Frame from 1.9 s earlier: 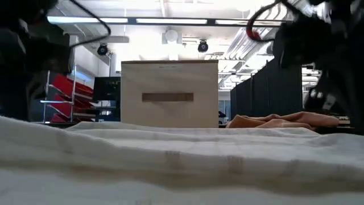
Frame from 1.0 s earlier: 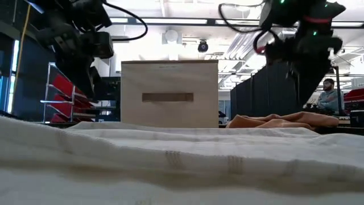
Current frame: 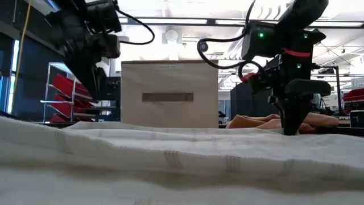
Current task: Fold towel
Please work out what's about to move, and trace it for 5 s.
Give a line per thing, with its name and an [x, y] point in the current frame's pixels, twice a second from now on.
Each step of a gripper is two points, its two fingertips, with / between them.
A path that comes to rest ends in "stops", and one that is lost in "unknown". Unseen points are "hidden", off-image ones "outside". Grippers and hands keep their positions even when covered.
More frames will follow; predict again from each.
cream striped towel: [182, 151] [181, 150] [179, 142] [174, 122] [175, 121] [178, 130] [179, 141] [179, 141] [177, 138] [174, 133] [173, 133]
left gripper: [97, 102]/[105, 97] [90, 119]/[95, 116] [84, 117]/[87, 115] [84, 88]/[88, 86] [48, 90]/[51, 89] [8, 105]/[9, 104] [0, 96]/[11, 91] [0, 109]/[6, 105] [2, 127]/[10, 125] [31, 104]/[48, 101] [27, 88]/[43, 87]
right gripper: [290, 136]/[287, 135] [291, 134]/[287, 133] [279, 118]/[276, 116] [262, 77]/[258, 75] [306, 79]/[301, 76] [352, 103]/[344, 101] [353, 101]/[334, 87] [298, 120]/[312, 112] [289, 130]/[296, 127] [271, 113]/[269, 108] [280, 95]/[273, 92]

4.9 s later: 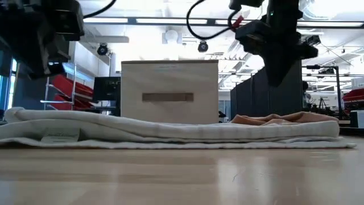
cream striped towel: [173, 133] [173, 133] [183, 132] [213, 121] [184, 120] [164, 121] [162, 124] [162, 124] [160, 124] [156, 124] [150, 124]
left gripper: [34, 80]/[50, 80] [0, 122]/[17, 117] [0, 140]/[7, 136] [65, 137]/[71, 133] [73, 136]/[78, 133] [78, 136]/[83, 133] [84, 109]/[75, 111] [96, 83]/[76, 88] [104, 102]/[96, 103] [109, 102]/[99, 104] [107, 113]/[102, 111]
right gripper: [275, 87]/[270, 83] [303, 128]/[282, 126] [299, 129]/[293, 128] [271, 74]/[268, 72] [188, 68]/[189, 69] [130, 63]/[139, 73] [152, 55]/[174, 65] [202, 70]/[241, 68] [201, 98]/[250, 105] [192, 91]/[242, 97] [191, 91]/[238, 90]

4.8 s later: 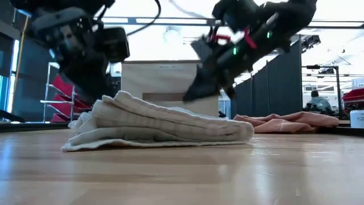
cream striped towel: [156, 124] [141, 126] [125, 128] [101, 126] [74, 122] stops
beige fabric storage box: [169, 96] [169, 96] [169, 96] [170, 96] [170, 96] [174, 96] [178, 96] stops
left gripper: [108, 111]/[101, 109] [106, 116]/[104, 115] [104, 121]/[107, 120] [88, 122]/[93, 121] [69, 122]/[73, 121] [76, 114]/[81, 113] [83, 68]/[98, 62] [91, 43]/[107, 36] [103, 48]/[104, 47] [112, 52]/[103, 55] [114, 54]/[105, 54]
right gripper: [184, 101]/[232, 98] [202, 76]/[248, 79] [220, 51]/[263, 61] [229, 45]/[274, 54] [236, 45]/[284, 51] [239, 43]/[288, 49] outside outside outside outside outside

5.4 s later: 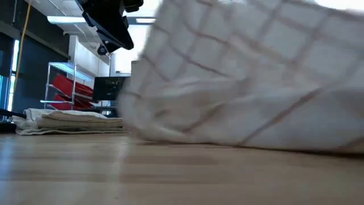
white towel with orange checks: [256, 80] [219, 88] [230, 92] [224, 109] [204, 113] [204, 125] [205, 130] [206, 130] [208, 128] [212, 123] [212, 121]
left gripper: [131, 49]/[112, 52] [125, 43]/[107, 47] [121, 44]/[111, 47] [91, 60]/[104, 55] [94, 66]/[105, 60] [95, 65]/[103, 56] [88, 60]/[95, 47] [87, 60]/[94, 47] [74, 47]/[86, 38] [44, 13]/[65, 15] [13, 55]/[38, 47]
right gripper: outside outside outside outside [169, 15]/[202, 40] [242, 50]/[240, 64] [246, 102]/[235, 101] [261, 120]/[246, 116] [268, 105]/[259, 102] [271, 52]/[266, 50] [267, 37]/[264, 35]

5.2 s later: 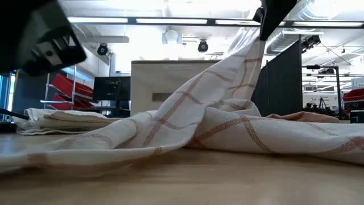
white towel with orange checks: [212, 122] [213, 122] [209, 106] [208, 87] [217, 68] [208, 52] [202, 49] [185, 94] [202, 100] [192, 68] [173, 28]
left gripper: [0, 91]/[26, 74] [14, 181]/[45, 158] [42, 102]/[61, 89] [71, 15]/[75, 13] outside outside outside outside outside outside outside
right gripper: [264, 41]/[260, 39] [261, 44]/[258, 42] [249, 22]/[246, 21] [238, 0]/[235, 0] outside outside outside outside outside outside outside

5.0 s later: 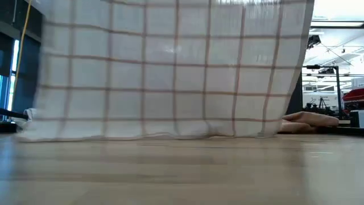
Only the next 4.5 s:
white towel with orange checks: [173, 28] [182, 11] [182, 23] [170, 24] [159, 25] [216, 20] [192, 48] [191, 82] [199, 103] [205, 122]

